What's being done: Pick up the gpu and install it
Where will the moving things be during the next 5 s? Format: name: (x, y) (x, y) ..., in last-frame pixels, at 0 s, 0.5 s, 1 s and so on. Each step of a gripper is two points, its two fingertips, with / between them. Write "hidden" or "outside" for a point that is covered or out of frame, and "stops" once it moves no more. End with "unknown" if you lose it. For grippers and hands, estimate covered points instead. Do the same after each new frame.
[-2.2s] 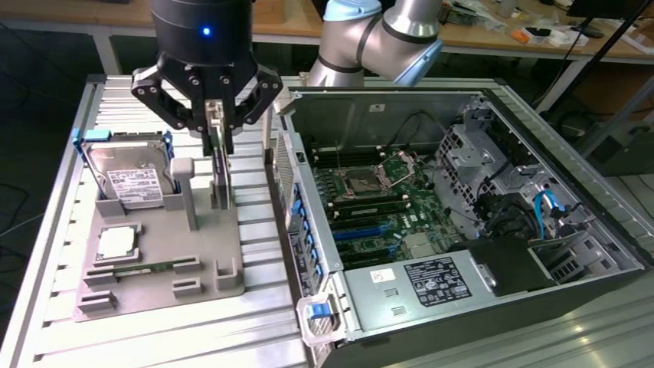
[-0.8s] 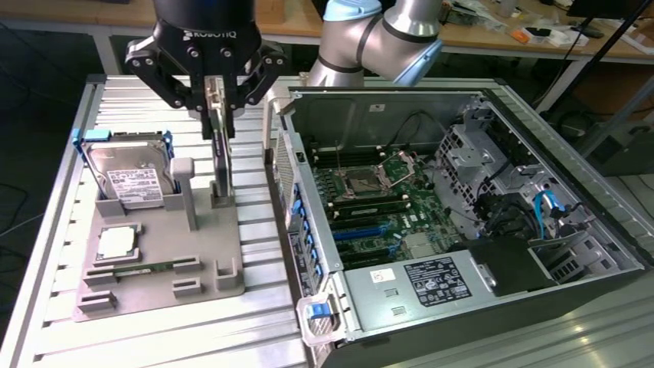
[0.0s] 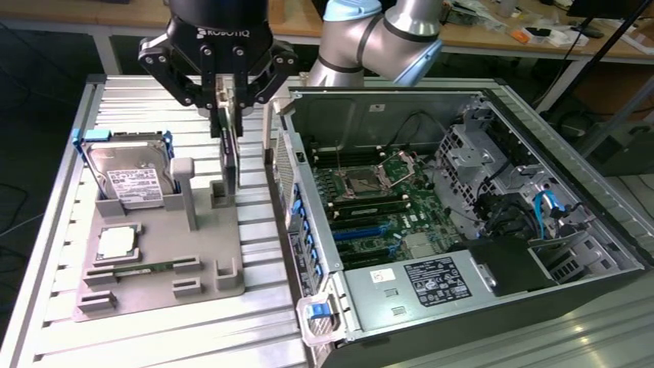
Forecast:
graphics card: (228, 140) (230, 137) (231, 133) (238, 133) (245, 132) (248, 132) (252, 132) (264, 132) (277, 132) (289, 132) (300, 132)
gripper: (236, 131)/(219, 132) (237, 128)/(220, 129) (239, 125)/(222, 126) (247, 125)/(230, 125) (253, 125)/(236, 125) (254, 124)/(238, 125) (264, 124)/(247, 125) (275, 124)/(259, 124) (285, 123)/(269, 124) (296, 123)/(280, 124) (307, 123)/(292, 123)

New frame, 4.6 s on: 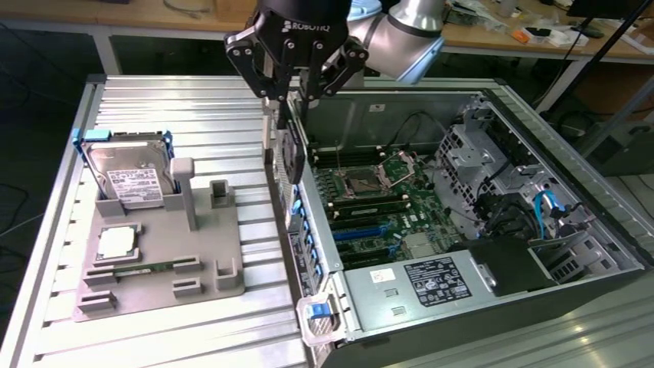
graphics card: (291, 132) (302, 132) (315, 132) (319, 132) (321, 132) (327, 131) (336, 131) (345, 131) (354, 131) (362, 131) (370, 131)
gripper: (298, 123)/(283, 124) (309, 123)/(294, 123) (319, 122)/(304, 123) (323, 122)/(309, 123) (326, 122)/(312, 123) (335, 122)/(321, 123) (344, 122)/(330, 123) (352, 122)/(338, 122) (361, 122)/(347, 122) (369, 121)/(356, 122) (376, 121)/(363, 122)

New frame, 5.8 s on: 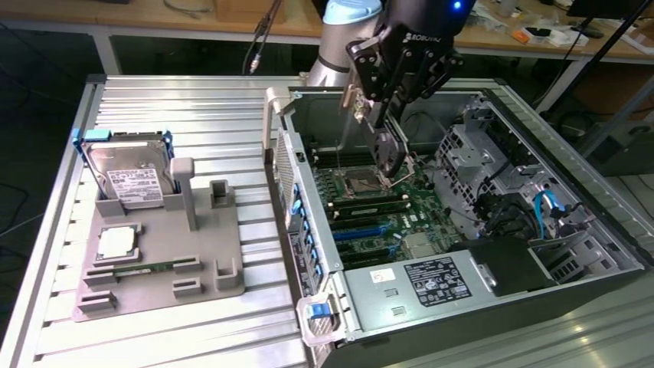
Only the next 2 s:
graphics card: (383, 131) (392, 131) (400, 131) (409, 132) (414, 132)
gripper: (389, 121)/(376, 122) (397, 121)/(385, 122) (407, 121)/(395, 122) (417, 121)/(405, 122) (425, 122)/(414, 122)

